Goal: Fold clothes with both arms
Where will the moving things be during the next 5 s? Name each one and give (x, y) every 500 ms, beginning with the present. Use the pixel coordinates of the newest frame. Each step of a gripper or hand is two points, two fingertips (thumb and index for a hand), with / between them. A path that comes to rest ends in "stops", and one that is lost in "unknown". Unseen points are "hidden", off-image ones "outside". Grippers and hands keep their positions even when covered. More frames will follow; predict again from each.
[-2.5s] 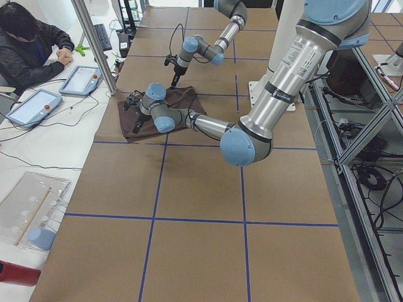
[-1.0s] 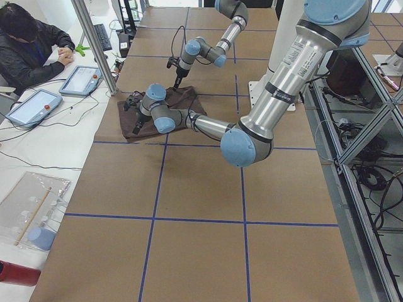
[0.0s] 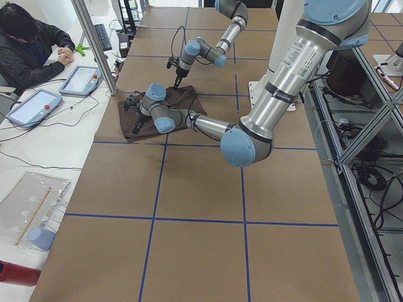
dark brown T-shirt: (160, 113) (165, 108) (175, 100) (183, 94) stops
robot's right gripper: (175, 89)/(175, 89) (181, 84)/(181, 84) (199, 78)/(199, 78) (205, 75)/(205, 72) (192, 75)/(193, 69) (185, 80)/(186, 76) (185, 80)/(186, 77) (186, 79)/(186, 78) (185, 76)/(185, 76) (190, 75)/(190, 74) (192, 79)/(193, 75)

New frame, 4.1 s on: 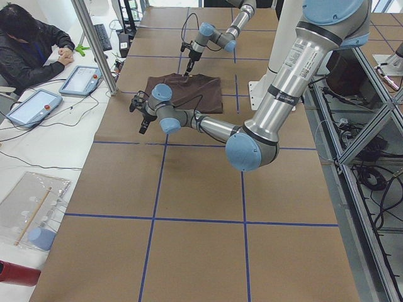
robot's left gripper: (141, 132)/(146, 119) (142, 132)/(147, 119) (142, 132)/(147, 119) (142, 132)/(147, 119) (142, 132)/(147, 119) (142, 133)/(147, 120) (142, 132)/(147, 119) (142, 132)/(147, 119) (142, 131)/(148, 118) (163, 121)/(167, 108) (200, 115)/(199, 101)
robot's right gripper: (186, 75)/(186, 75) (191, 77)/(192, 74) (192, 79)/(193, 76) (191, 80)/(191, 78) (190, 79)/(190, 76) (190, 79)/(191, 77) (189, 77)/(189, 77) (188, 75)/(188, 74) (191, 76)/(191, 74) (198, 68)/(199, 63) (204, 64)/(206, 60)

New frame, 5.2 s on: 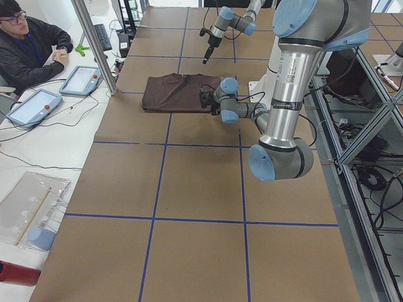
human hand on the left: (60, 52)/(65, 55) (60, 51)/(66, 53) (59, 49)/(66, 50) (38, 34)/(48, 36) outside outside outside outside outside outside outside
human hand on the right: (54, 54)/(58, 59) (55, 52)/(59, 56) (54, 49)/(58, 53) (31, 36)/(38, 39) outside outside outside outside outside outside outside
robot's left gripper: (210, 113)/(208, 104) (218, 113)/(216, 106) (220, 113)/(218, 106) (221, 113)/(219, 106) (221, 112)/(220, 106) (221, 109)/(221, 107) (221, 108)/(221, 107) stops
robot's right gripper: (204, 64)/(206, 60) (204, 64)/(206, 60) (204, 63)/(206, 60) (204, 63)/(206, 60) (204, 63)/(206, 60) (204, 64)/(206, 60) (207, 69)/(212, 67) (215, 76)/(220, 73) (216, 79)/(221, 76) stops

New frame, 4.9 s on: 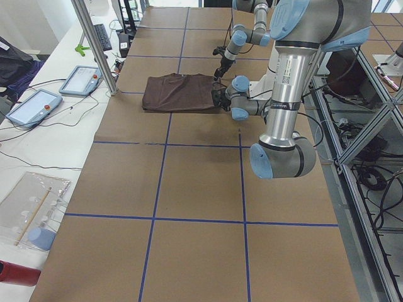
dark brown T-shirt: (183, 93) (183, 93) (183, 93) (183, 93) (183, 93) (183, 93) (184, 93) (193, 92) (205, 92) (203, 93) (201, 93)
robot's left gripper: (221, 106)/(221, 105) (221, 105)/(221, 105) (221, 105)/(221, 105) (221, 105)/(221, 105) (221, 105)/(221, 105) (221, 105)/(221, 104) (222, 102)/(221, 102) (228, 91)/(228, 91) (241, 83)/(241, 82) (227, 79)/(227, 78) (208, 86)/(208, 85)
robot's right gripper: (215, 80)/(220, 77) (215, 80)/(220, 77) (213, 82)/(219, 79) (213, 83)/(218, 79) (213, 83)/(218, 79) (214, 81)/(215, 81) (213, 79)/(214, 79) (225, 70)/(225, 70) (237, 61)/(238, 61) (223, 60)/(224, 59) (208, 67)/(208, 67)

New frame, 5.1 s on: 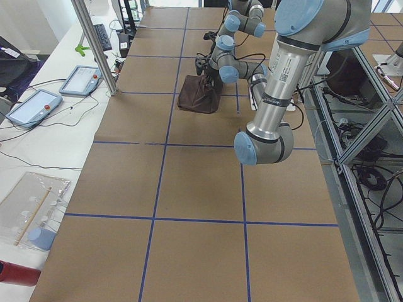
robot's left gripper: (205, 87)/(205, 87) (198, 93)/(197, 92) (193, 94)/(193, 94) (191, 97)/(191, 97) (190, 98)/(190, 97) (190, 98)/(190, 98) (189, 98)/(189, 98) (183, 103)/(184, 94) (181, 107)/(183, 95) stops
robot's right gripper: (206, 68)/(206, 68) (202, 69)/(202, 69) (201, 70)/(201, 70) (200, 72)/(200, 71) (198, 73)/(198, 73) (194, 76)/(195, 76) (193, 75)/(194, 75) (191, 75)/(196, 71) (195, 78)/(200, 71) (192, 80)/(195, 71) (179, 69)/(182, 60)

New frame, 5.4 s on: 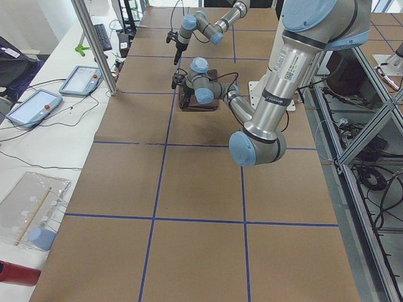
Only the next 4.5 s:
robot's left gripper: (184, 107)/(186, 95) (202, 109)/(203, 96) (213, 106)/(212, 99) (213, 108)/(213, 101) (213, 109)/(213, 103) (213, 106)/(213, 105) (216, 109)/(216, 109) (218, 110)/(218, 101) (209, 105)/(211, 92) (186, 124)/(193, 111)
robot's right gripper: (175, 65)/(178, 57) (177, 62)/(180, 55) (177, 62)/(180, 54) (178, 62)/(180, 54) (178, 62)/(180, 54) (178, 62)/(180, 54) (178, 62)/(181, 54) (180, 61)/(182, 54) (186, 43)/(185, 36) (190, 19)/(187, 13)

